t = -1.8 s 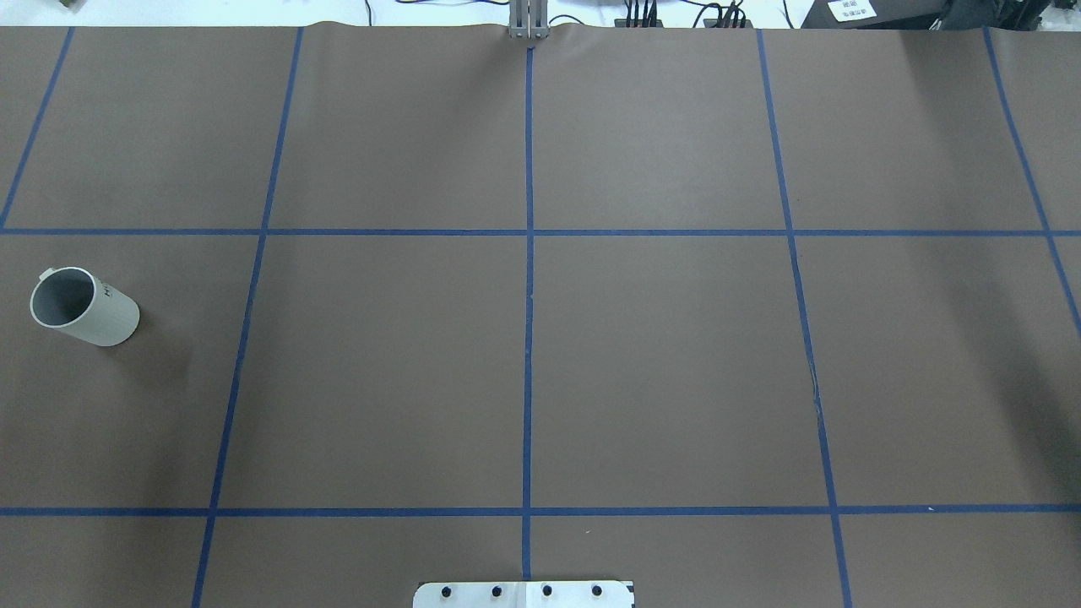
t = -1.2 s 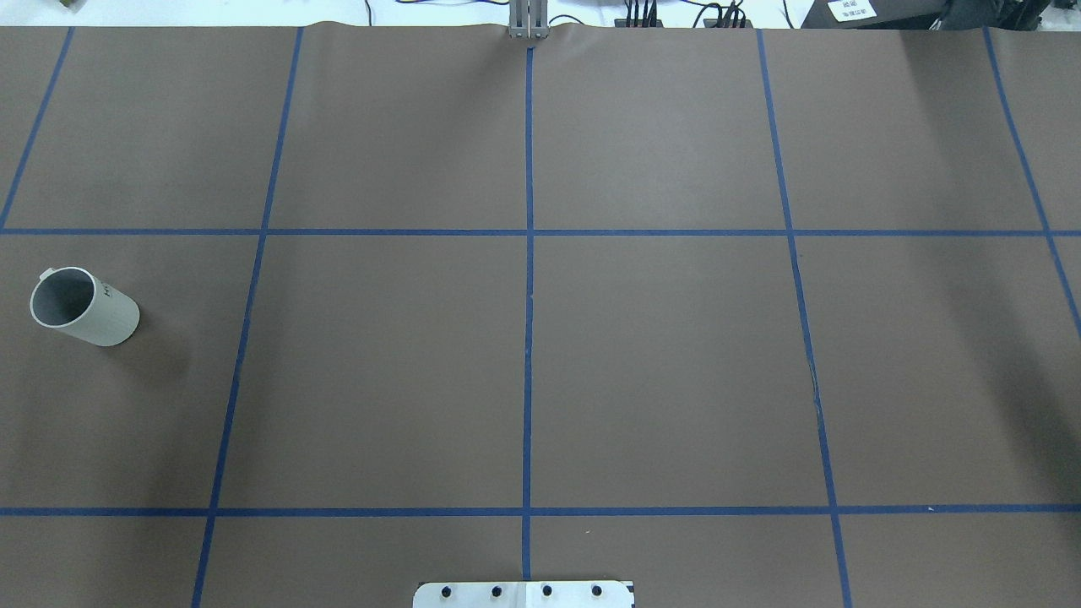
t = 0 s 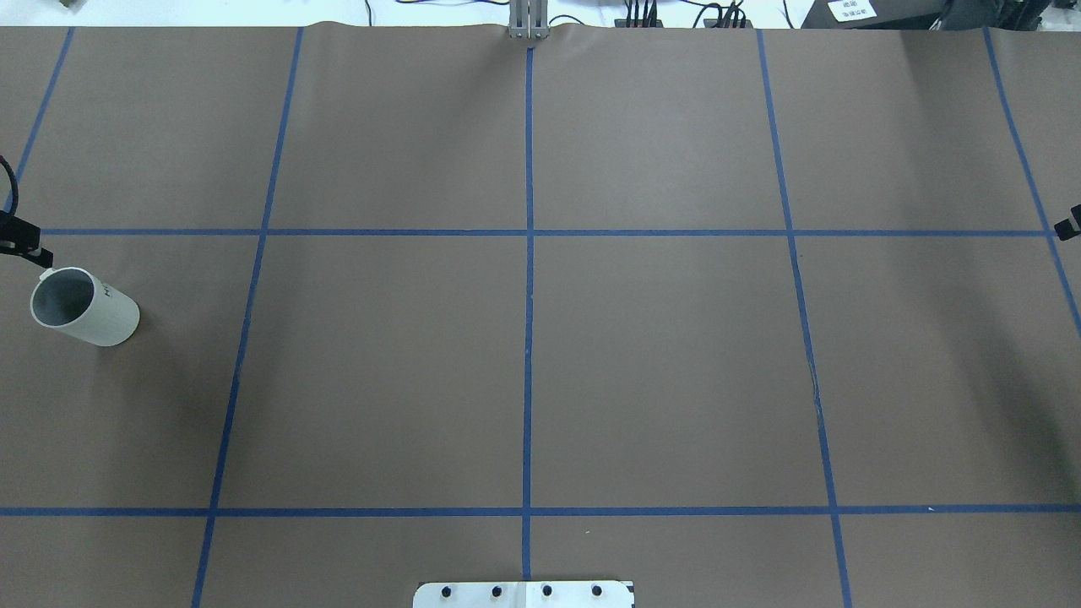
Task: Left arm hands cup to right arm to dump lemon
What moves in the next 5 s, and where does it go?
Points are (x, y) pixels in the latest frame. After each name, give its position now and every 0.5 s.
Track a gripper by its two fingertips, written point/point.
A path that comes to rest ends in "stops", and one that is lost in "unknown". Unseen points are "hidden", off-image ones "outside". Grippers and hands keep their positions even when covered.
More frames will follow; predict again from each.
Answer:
white cup: (84, 307) (84, 307) (84, 307) (97, 297) (168, 241) (286, 204) (381, 186) (445, 166) (480, 156) (506, 168) (525, 191)
robot's left gripper: outside/(48, 262) (7, 294)/(69, 284) (22, 309)/(68, 302) (56, 301)/(58, 301) (119, 238)/(122, 238) (242, 207)/(245, 206) (349, 190)/(352, 188) (412, 172)/(415, 170) (456, 156)/(458, 155) (482, 176)/(485, 174) (494, 194)/(497, 193)
robot's right gripper: (1059, 234)/outside (1051, 237)/outside (1045, 241)/outside (1027, 242)/outside (940, 236)/(993, 227) (845, 207)/(896, 203) (727, 208)/(784, 194) (621, 235)/(683, 210) (560, 272)/(627, 243) (518, 284)/(590, 255) (507, 278)/(579, 252)

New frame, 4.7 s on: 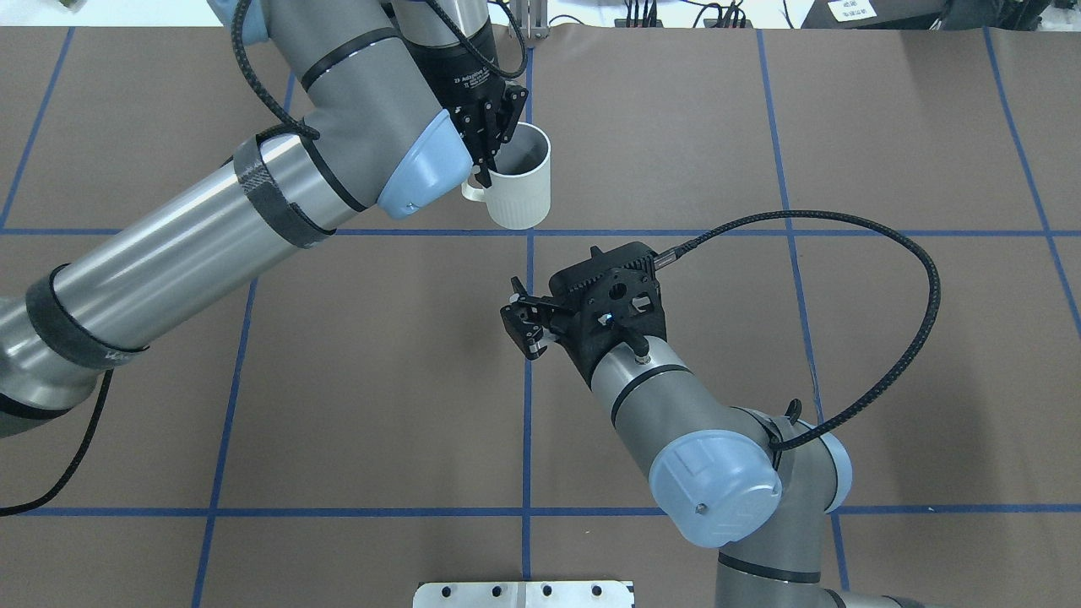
white cup: (515, 176) (530, 200) (539, 217) (544, 229) (549, 238) (551, 242) (551, 243) (549, 245) (547, 243) (560, 233) (624, 209)
robot's left gripper: (487, 182)/(489, 181) (500, 205)/(503, 203) (510, 226)/(512, 224) (511, 233)/(514, 232) (516, 248)/(519, 247) (519, 257)/(522, 255) (521, 259)/(524, 258) (515, 262)/(531, 253) (474, 268)/(549, 225) (448, 226)/(526, 177) (425, 211)/(502, 162)
robot's right gripper: (515, 283)/(588, 254) (504, 276)/(575, 251) (505, 263)/(577, 239) (508, 255)/(581, 232) (509, 253)/(582, 230) (510, 256)/(582, 233) (509, 256)/(581, 233) (508, 255)/(574, 234) (507, 255)/(573, 235) (517, 247)/(583, 230) (568, 208)/(632, 206)

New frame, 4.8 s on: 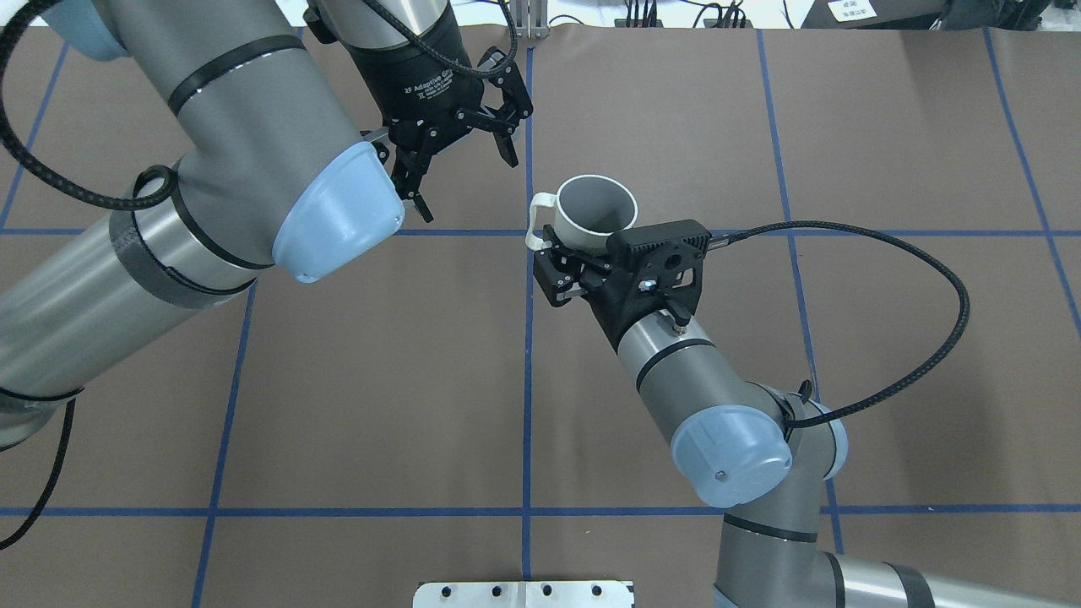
white cup: (589, 220) (690, 189) (797, 188) (904, 190) (994, 204) (1051, 216) hidden hidden hidden hidden hidden
robot's left gripper: (431, 214)/(508, 164) (422, 207)/(498, 158) (418, 208)/(494, 158) (418, 211)/(493, 162) (413, 212)/(487, 164) (415, 220)/(489, 174) (423, 232)/(496, 186) (423, 233)/(496, 186) (421, 230)/(494, 184) (420, 231)/(495, 183) (421, 222)/(498, 173)
robot's right gripper: (548, 230)/(613, 221) (634, 187)/(694, 192) (756, 188)/(810, 198) (864, 186)/(921, 197) (942, 183)/(995, 202) (1079, 204)/outside outside outside outside outside outside

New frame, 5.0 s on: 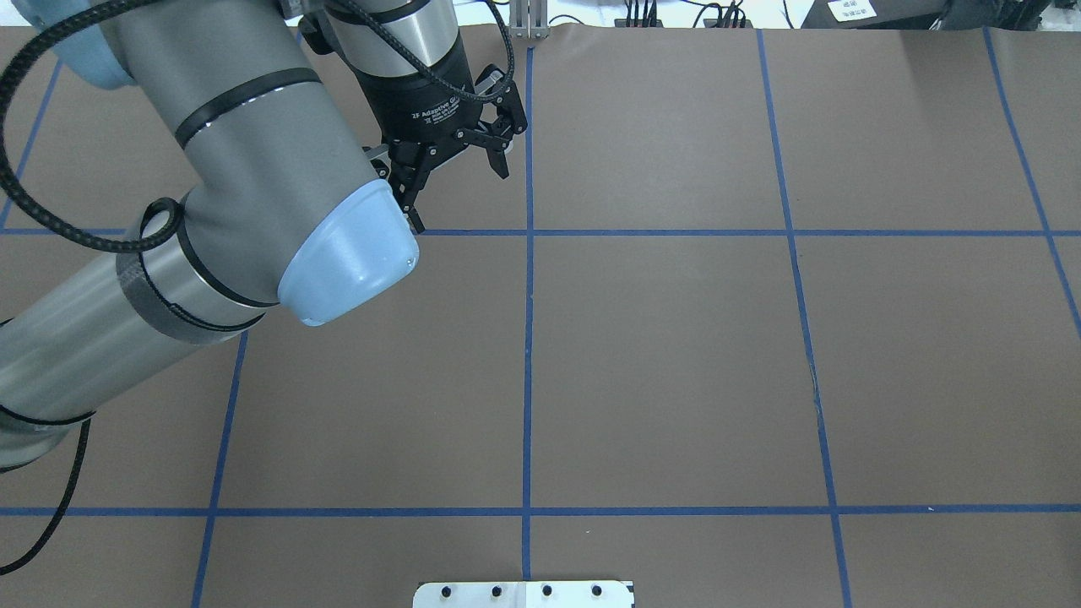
white cup: hidden hidden hidden hidden hidden hidden hidden hidden hidden (993, 74) (844, 55)
robot's left gripper: (421, 223)/(497, 174) (427, 209)/(506, 159) (426, 203)/(506, 154) (428, 201)/(508, 152) (428, 204)/(508, 155) (428, 205)/(507, 157) (427, 208)/(506, 161) (427, 211)/(506, 165) (424, 215)/(501, 169) (426, 217)/(503, 172) (446, 212)/(521, 169)
robot's right gripper: outside outside outside outside outside outside outside outside outside (976, 56)/(998, 94) (803, 47)/(856, 66)

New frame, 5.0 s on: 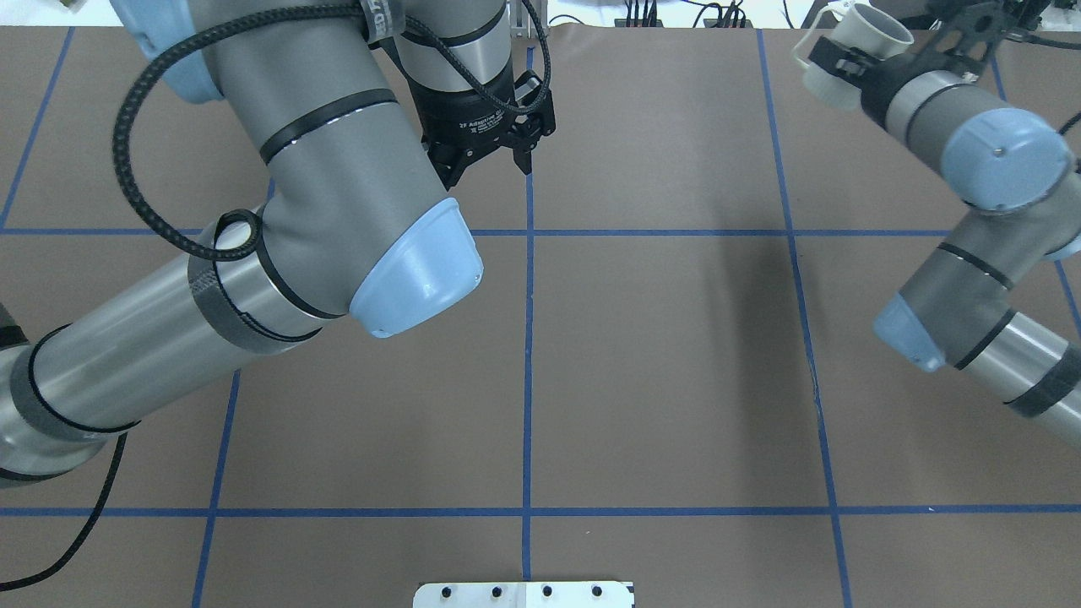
white cup: (853, 52) (731, 95) (669, 145) (615, 196) (599, 204) (584, 210) (569, 216) stops
robot's left gripper: (445, 213)/(520, 170) (458, 207)/(530, 166) (467, 188)/(540, 149) (472, 191)/(548, 156) (487, 207)/(559, 174) (499, 216)/(565, 187) (505, 218)/(564, 192) (513, 221)/(560, 200) (517, 221)/(555, 204) (518, 223)/(552, 207) (528, 219)/(541, 213)
robot's right gripper: (814, 46)/(865, 66) (692, 98)/(753, 105) (621, 153)/(683, 152) (580, 201)/(643, 196) (553, 224)/(618, 216) (534, 222)/(599, 213) (529, 221)/(596, 212) (522, 217)/(590, 208) stops

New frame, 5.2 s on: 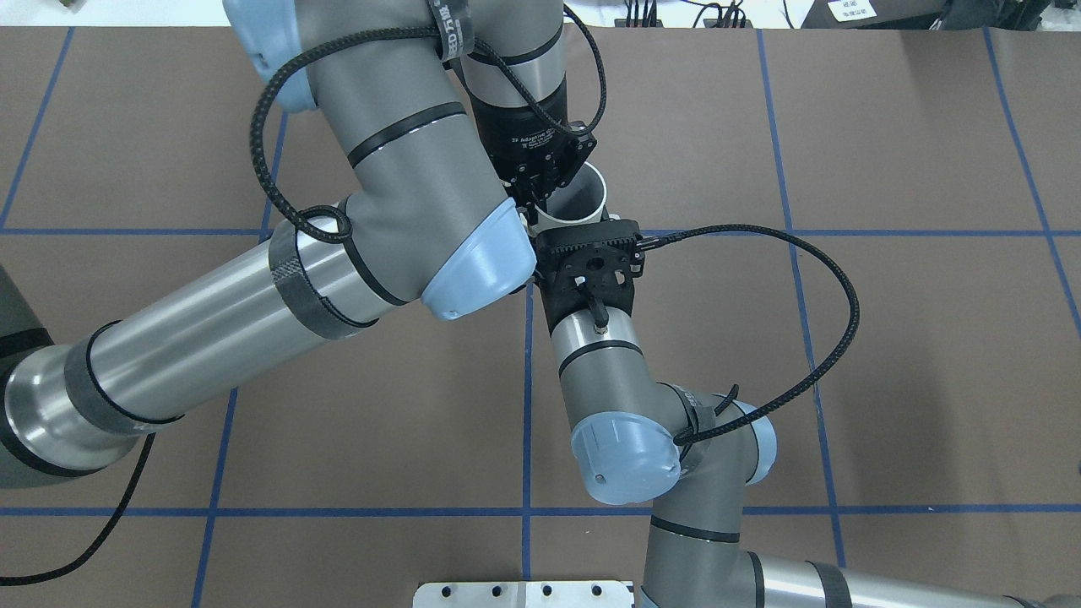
white cup: (566, 213) (562, 209) (559, 206) (542, 177) (473, 135) (367, 150) (247, 202) (127, 254) (74, 276) (83, 276) (90, 280)
robot's left gripper: (533, 217)/(539, 214) (534, 216)/(540, 213) (530, 213)/(533, 212) (506, 184)/(510, 182) (446, 127)/(450, 125) (315, 131)/(320, 130) (165, 188)/(169, 187) (52, 256)/(56, 256) (31, 273)/(34, 273) (40, 270)/(44, 270) (35, 269)/(56, 268)
robot's right gripper: (518, 213)/(590, 204) (518, 216)/(593, 206) (525, 227)/(600, 218) (524, 233)/(601, 224) (526, 237)/(602, 227) (534, 226)/(609, 216) (566, 199)/(637, 189) (598, 178)/(666, 168) (657, 158)/(721, 147) (703, 150)/(766, 140) (733, 160)/(794, 153)

